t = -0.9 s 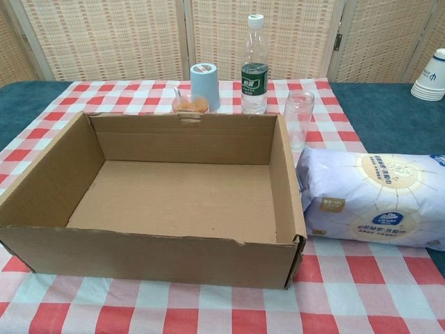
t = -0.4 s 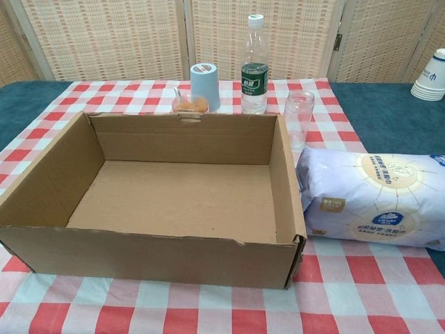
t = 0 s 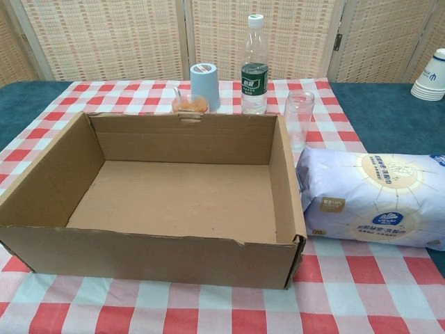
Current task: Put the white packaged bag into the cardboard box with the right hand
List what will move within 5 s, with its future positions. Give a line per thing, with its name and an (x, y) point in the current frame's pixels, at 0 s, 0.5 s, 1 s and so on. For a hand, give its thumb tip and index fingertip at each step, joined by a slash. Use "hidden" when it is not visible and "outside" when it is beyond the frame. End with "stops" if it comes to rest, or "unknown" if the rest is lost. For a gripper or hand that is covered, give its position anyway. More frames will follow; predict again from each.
pale lavender-white tissue pack: (384, 199) (384, 199) (384, 199) (384, 199) (380, 202) (380, 204) (389, 174) (371, 50) (218, 74) (178, 107) (168, 147)
right robot hand: outside outside (444, 205)/(400, 109) (410, 217)/(366, 127) (392, 225)/(351, 142) (389, 220)/(362, 156) (401, 193)/(375, 127) (396, 76)/(365, 0) (232, 99)/(202, 8) (189, 128)/(167, 51) (169, 155)/(145, 80)

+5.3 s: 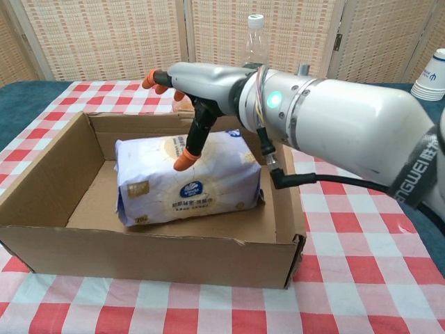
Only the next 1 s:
right robot hand: (175, 168)/(144, 86) (233, 114)/(193, 17) outside

